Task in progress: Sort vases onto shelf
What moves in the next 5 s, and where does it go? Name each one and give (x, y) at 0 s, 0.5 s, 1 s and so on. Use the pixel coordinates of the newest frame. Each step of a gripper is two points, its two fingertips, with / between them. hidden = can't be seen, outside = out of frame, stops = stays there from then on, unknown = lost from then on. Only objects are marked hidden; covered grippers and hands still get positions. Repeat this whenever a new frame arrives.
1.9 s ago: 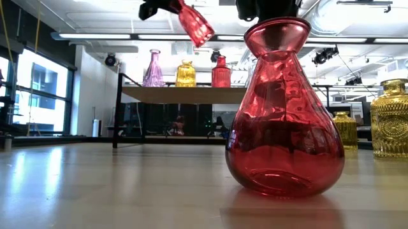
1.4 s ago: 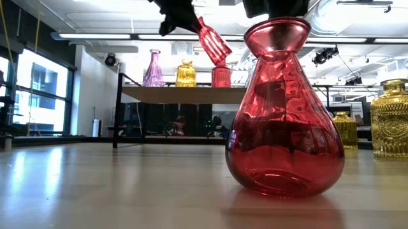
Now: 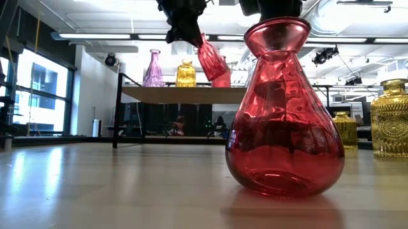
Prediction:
robot's right gripper: (258, 44)/(260, 52) (258, 44)/(260, 52) (258, 44)/(260, 52) (250, 48)/(253, 55) (251, 47)/(254, 54) (247, 45)/(250, 52) (239, 38)/(242, 48) (230, 35)/(235, 50) (216, 34)/(225, 47) (208, 30)/(218, 39) (205, 38)/(214, 43)

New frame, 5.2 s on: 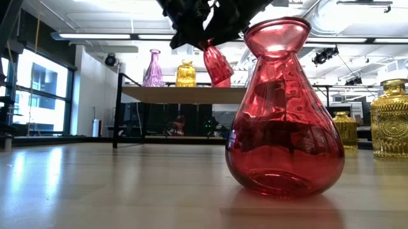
red ribbed glass vase: (217, 63) (217, 63) (218, 62) (218, 62) (219, 62) (219, 62) (219, 62) (219, 63) (222, 66) (220, 61) (227, 37)
robot's left gripper: (206, 50)/(207, 49) (208, 48)/(209, 46) (209, 48)/(210, 46) (209, 48)/(210, 46) (211, 47)/(212, 45) (212, 46)/(213, 44) (212, 46)/(213, 45) (212, 46)/(214, 43) (212, 43)/(215, 36) (198, 26)/(200, 19) (187, 11)/(189, 4)
robot's right gripper: (202, 40)/(211, 45) (205, 44)/(212, 47) (207, 45)/(210, 47) (207, 45)/(209, 46) (206, 45)/(210, 48) (208, 47)/(211, 48) (209, 47)/(212, 48) (209, 48)/(213, 49) (213, 52)/(216, 53) (214, 47)/(218, 49) (220, 17)/(225, 19)

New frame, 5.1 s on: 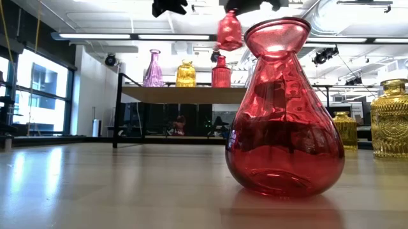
red ribbed glass vase: (229, 31) (236, 43) (224, 59) (220, 67) (223, 71) stops
robot's right gripper: (226, 13)/(231, 14) (238, 24)/(242, 26) (225, 42)/(229, 44) (216, 52)/(220, 54) (220, 55)/(224, 57) (220, 57)/(224, 59) (221, 60)/(226, 62) (218, 61)/(225, 63) (215, 58)/(225, 62) (216, 56)/(226, 60) (213, 44)/(222, 48)

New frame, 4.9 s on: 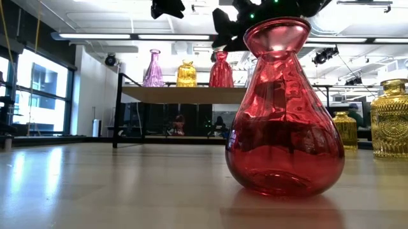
robot's left gripper: (182, 18)/(183, 12) (179, 20)/(180, 14) (162, 28)/(162, 22) (147, 26)/(146, 20) (137, 33)/(137, 26) (146, 37)/(146, 30) (146, 50)/(149, 44) (151, 63)/(157, 55) (193, 23)/(198, 2) outside outside
robot's right gripper: (213, 47)/(223, 50) (214, 39)/(224, 42) (228, 17)/(237, 21) (267, 29)/(276, 34) (300, 16)/(310, 23) outside/(320, 7) outside/(319, 6) outside/(316, 6) outside outside outside

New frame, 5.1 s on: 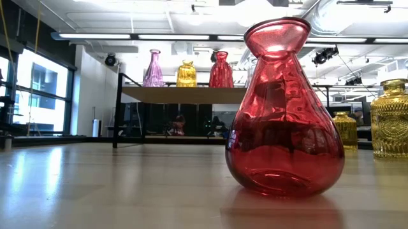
large yellow embossed glass vase: (394, 121) (394, 121) (394, 121) (394, 121) (393, 120) (396, 121) (398, 118) (376, 102) (340, 78) (300, 47) (275, 31)
robot's left gripper: outside outside outside outside outside outside outside outside outside (257, 4)/outside (257, 1)/outside
robot's right gripper: outside (388, 42)/(401, 48) (396, 72)/outside (393, 80)/(407, 82) (392, 93)/(407, 95) (402, 94)/(403, 94) (401, 88)/(401, 88) (384, 80)/(384, 80) (349, 55)/(349, 55) (319, 30)/(319, 30) (295, 13)/(295, 13)

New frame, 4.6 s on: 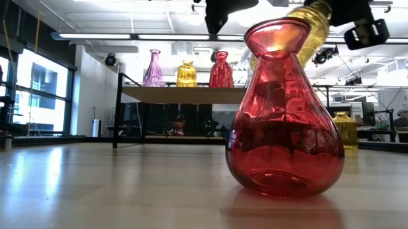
large yellow embossed glass vase: (292, 40) (271, 29) (250, 23) (230, 17) (224, 15) (225, 13) (227, 13) (229, 13) stops
robot's left gripper: (257, 2)/outside (257, 1)/outside (257, 1)/outside outside outside outside outside outside outside stops
robot's right gripper: (312, 26)/(313, 27) (292, 6)/(292, 7) outside outside outside outside outside outside outside outside outside

